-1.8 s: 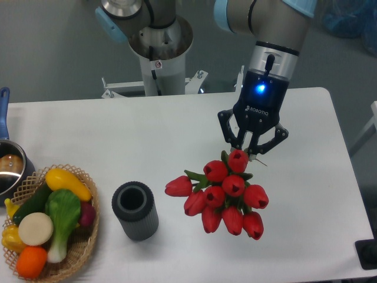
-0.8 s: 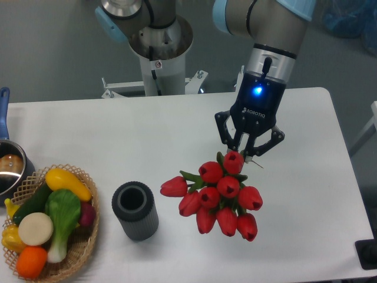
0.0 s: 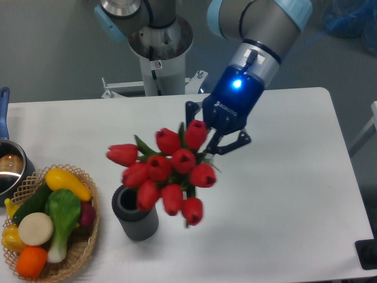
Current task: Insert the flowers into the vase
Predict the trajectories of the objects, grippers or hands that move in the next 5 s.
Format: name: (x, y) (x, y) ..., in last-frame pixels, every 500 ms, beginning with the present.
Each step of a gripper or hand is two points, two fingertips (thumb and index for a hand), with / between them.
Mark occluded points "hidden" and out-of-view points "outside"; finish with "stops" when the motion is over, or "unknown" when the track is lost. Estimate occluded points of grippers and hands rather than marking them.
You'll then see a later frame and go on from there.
red tulip bouquet: (168, 171) (136, 159) (115, 156) (107, 158) (109, 151) (118, 140) (121, 135) (119, 137) (118, 141) (119, 147) (118, 156)
gripper: (204, 170)/(195, 164) (156, 165)/(148, 157) (135, 171)/(129, 162) (127, 178)/(121, 168) (122, 177)/(116, 168) (130, 171)/(125, 163) (130, 170)/(125, 162) (128, 172)/(123, 163) (128, 174)/(123, 166) (128, 176)/(122, 167) (128, 184)/(123, 176)

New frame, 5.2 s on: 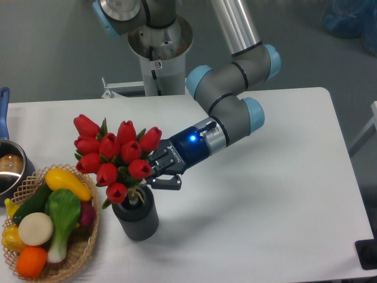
red tulip bouquet: (116, 161) (116, 166) (116, 171) (117, 176) (117, 178) (115, 182) (114, 181) (114, 180) (111, 183) (103, 190) (105, 198)
gripper: (128, 187)/(123, 179) (128, 189)/(123, 181) (129, 193)/(125, 185) (129, 198)/(125, 190) (130, 199)/(125, 191) (130, 201)/(126, 193) (129, 200)/(124, 192) stops

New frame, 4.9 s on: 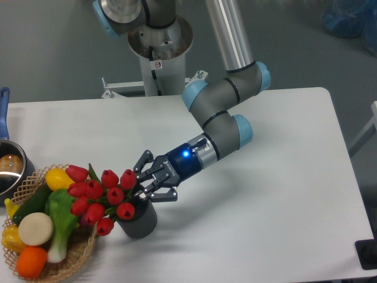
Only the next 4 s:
red tulip bouquet: (104, 199) (107, 196) (110, 192) (110, 192) (110, 192) (110, 192) (110, 190) (117, 197) (127, 210)
dark gray ribbed vase: (134, 210) (135, 210) (135, 210) (135, 210) (135, 210) (135, 210) (135, 208) (140, 213) (147, 224)
human hand: outside outside outside outside outside outside (121, 243)/(161, 220) (124, 231)/(164, 207) (131, 242)/(171, 216)
gripper: (130, 201)/(123, 190) (132, 200)/(125, 188) (144, 204)/(129, 181) (162, 197)/(141, 168) (192, 179)/(167, 155) (231, 160)/(200, 141) (260, 133)/(225, 120) (279, 101)/(243, 91) (282, 76)/(252, 59)

